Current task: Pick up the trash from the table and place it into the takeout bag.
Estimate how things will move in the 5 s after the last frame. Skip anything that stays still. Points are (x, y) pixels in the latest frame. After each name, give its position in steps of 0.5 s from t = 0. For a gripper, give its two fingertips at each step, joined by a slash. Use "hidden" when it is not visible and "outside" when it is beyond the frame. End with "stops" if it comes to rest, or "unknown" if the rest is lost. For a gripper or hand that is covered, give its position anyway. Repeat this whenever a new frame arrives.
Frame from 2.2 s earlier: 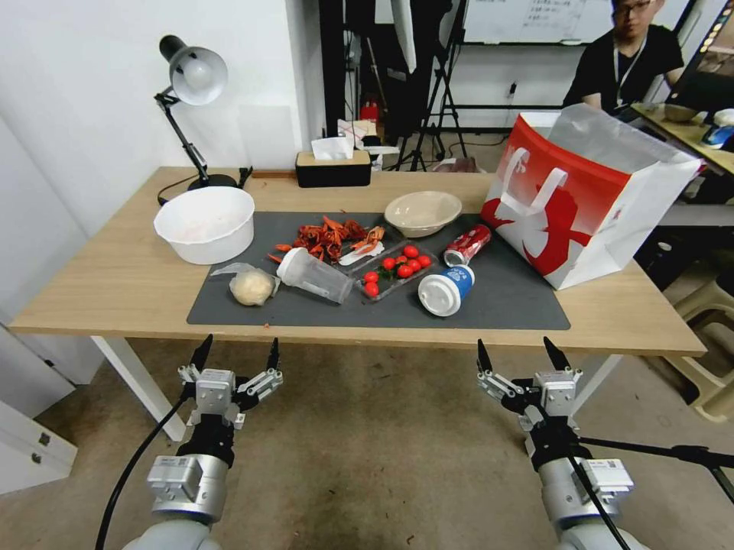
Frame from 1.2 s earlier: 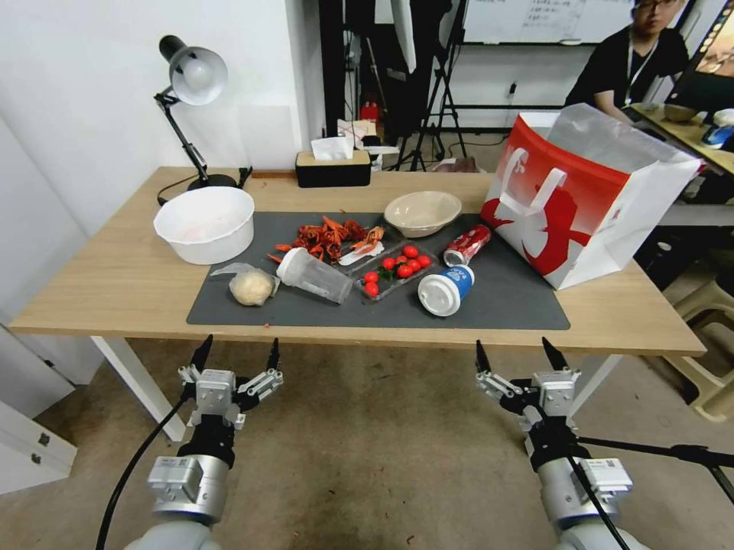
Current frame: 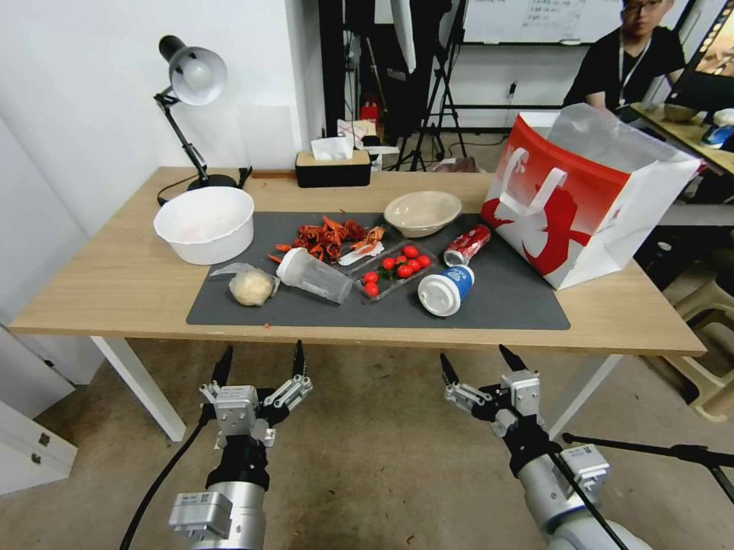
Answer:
blue paper cup with white lid: (446, 290) (446, 290) (446, 290) (447, 290) (453, 289) (459, 288) (494, 234) (550, 144) (594, 72) hidden hidden
robot's left gripper: (234, 348)/(300, 343) (233, 347)/(298, 342) (232, 346)/(296, 341) (223, 349)/(286, 342) (222, 352)/(285, 345) (222, 352)/(285, 345) (228, 354)/(290, 347) (222, 353)/(285, 345) stops
robot's right gripper: (499, 346)/(443, 355) (510, 323)/(455, 323) (506, 295)/(454, 288) (469, 271)/(419, 263) (474, 284)/(424, 275) (475, 297)/(426, 287) (480, 293)/(446, 286) (531, 182)/(491, 178) (588, 89)/(544, 83) (624, 120)/(565, 104) (608, 118)/(549, 104)

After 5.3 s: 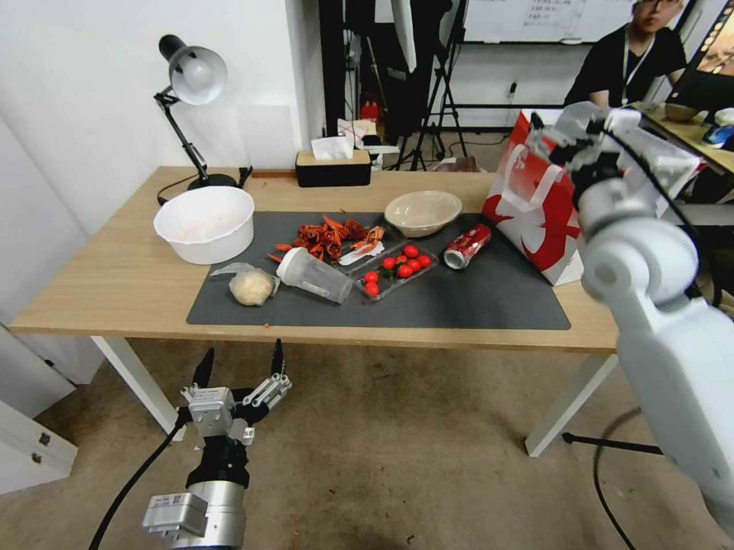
robot's left gripper: (216, 350)/(280, 342) (217, 354)/(281, 346) (214, 356)/(279, 348) (219, 360)/(282, 352) (220, 360)/(282, 353) (221, 359)/(282, 352) (232, 358)/(291, 352) (223, 360)/(284, 353) stops
robot's right gripper: (597, 127)/(534, 123) (562, 228)/(505, 235) (554, 296)/(498, 302) (538, 343)/(483, 348) (533, 350)/(479, 354) (526, 299)/(471, 299) (530, 263)/(475, 257) (497, 241)/(449, 233) (488, 246)/(444, 238) (480, 258)/(439, 248) (475, 260)/(453, 255)

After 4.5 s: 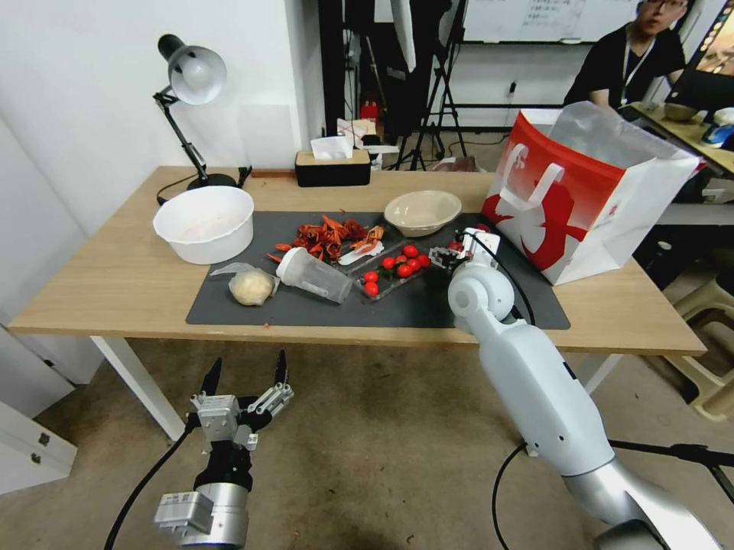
red soda can: (467, 246) (475, 242) (495, 208) (554, 119) (624, 78) hidden hidden hidden hidden hidden hidden
robot's left gripper: (223, 360)/(283, 353) (225, 360)/(285, 353) (225, 358)/(287, 351) (223, 357)/(285, 350) (222, 357)/(284, 351) (222, 357)/(284, 350) (211, 349)/(274, 341) (213, 354)/(275, 346) (213, 355)/(275, 348) (209, 357)/(272, 349) (202, 356)/(265, 348)
robot's right gripper: (480, 258)/(439, 248) (475, 260)/(453, 255) (491, 235)/(464, 233) (518, 185)/(488, 183) (614, 103)/(580, 98) (632, 130)/(576, 115) (617, 139)/(560, 125) (560, 156)/(502, 164) (543, 261)/(493, 270) (531, 313)/(481, 321) (522, 354)/(471, 362)

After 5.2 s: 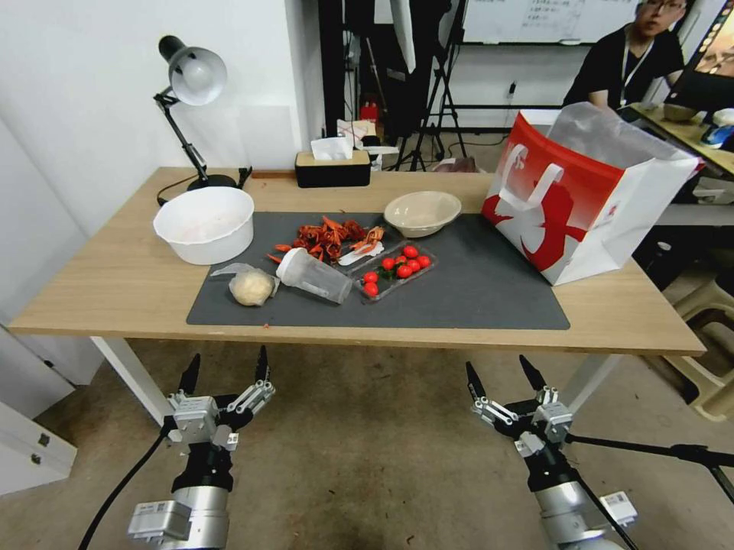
beige paper bowl: (423, 213) (423, 213) (423, 213) (423, 213) (423, 213) (423, 213) (423, 209) (434, 176) (521, 100) (609, 57) hidden
robot's left gripper: (200, 356)/(263, 348) (201, 356)/(263, 348) (220, 355)/(280, 349) (213, 358)/(273, 350) (205, 358)/(265, 350) (200, 362)/(261, 353) (199, 363)/(260, 353) (192, 363)/(254, 353) (192, 359)/(254, 349) (207, 357)/(268, 347) (214, 357)/(275, 349)
robot's right gripper: (518, 357)/(467, 364) (499, 314)/(455, 308) (483, 265)/(454, 241) (462, 230)/(443, 197) (446, 232)/(428, 199) (438, 231)/(427, 212) (434, 224)/(432, 221) (433, 223)/(433, 222) (483, 149)/(483, 149) (653, 82)/(651, 82) (645, 111)/(606, 109)

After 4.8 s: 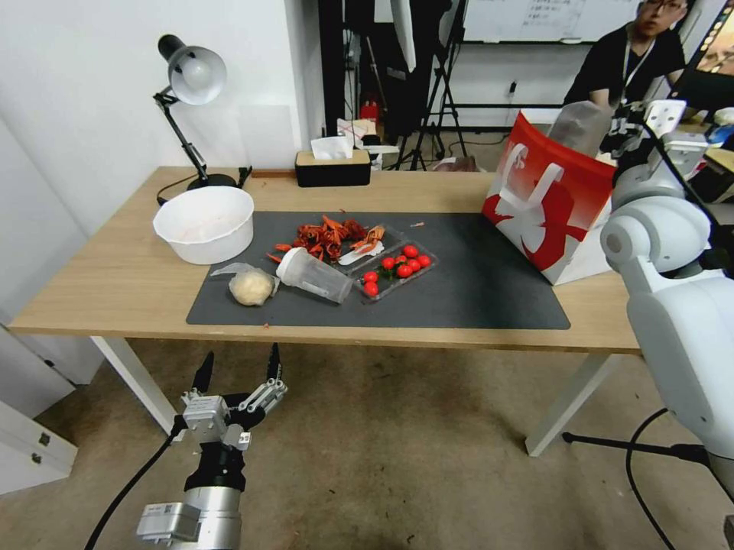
robot's left gripper: (215, 354)/(276, 346) (212, 355)/(274, 347) (212, 354)/(273, 346) (212, 354)/(273, 346) (215, 352)/(275, 344) (208, 343)/(268, 335) (224, 282)/(275, 287) (229, 284)/(277, 293) (237, 287)/(280, 296) (232, 285)/(275, 292) (240, 284)/(259, 287)
robot's right gripper: (647, 105)/(622, 104) (635, 109)/(578, 106) (606, 117)/(543, 114) (545, 222)/(489, 232) (541, 322)/(487, 329) (538, 345)/(483, 352) (544, 346)/(487, 355) (547, 351)/(490, 358) (551, 357)/(494, 363) stops

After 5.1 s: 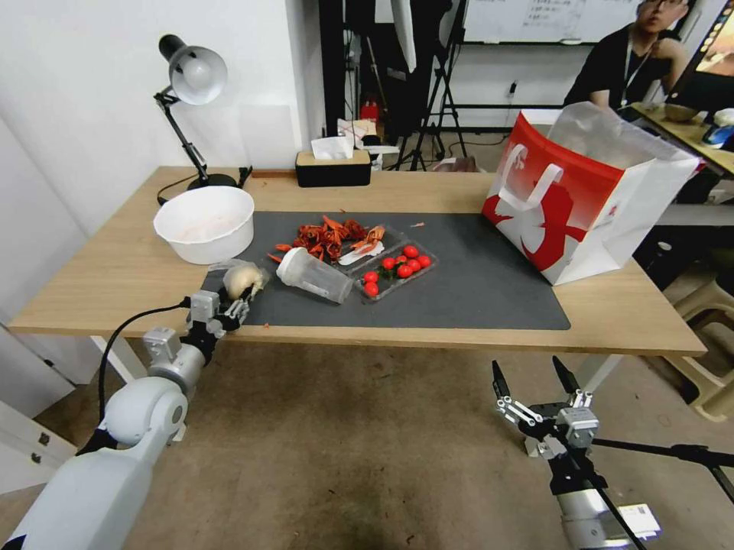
bun in plastic wrap: (242, 280) (242, 263) (274, 213) (353, 174) (422, 143) (486, 112) (540, 88) (565, 108) (580, 116) (578, 118) (564, 143)
robot's left gripper: (241, 285)/(256, 287) (240, 269)/(242, 269) (279, 217)/(281, 218) (363, 175)/(365, 175) (481, 102)/(483, 103) (554, 106)/(556, 107) (530, 95)/(532, 96) (571, 120)/(573, 122) (571, 126)/(571, 129) (575, 105)/(577, 115) (577, 57)/(588, 109)
robot's right gripper: (553, 358)/(495, 363) (548, 357)/(491, 362) (549, 361)/(491, 367) (558, 363)/(498, 368) (567, 368)/(504, 370) (570, 373)/(507, 375) (574, 376)/(511, 377) (579, 380)/(515, 380) stops

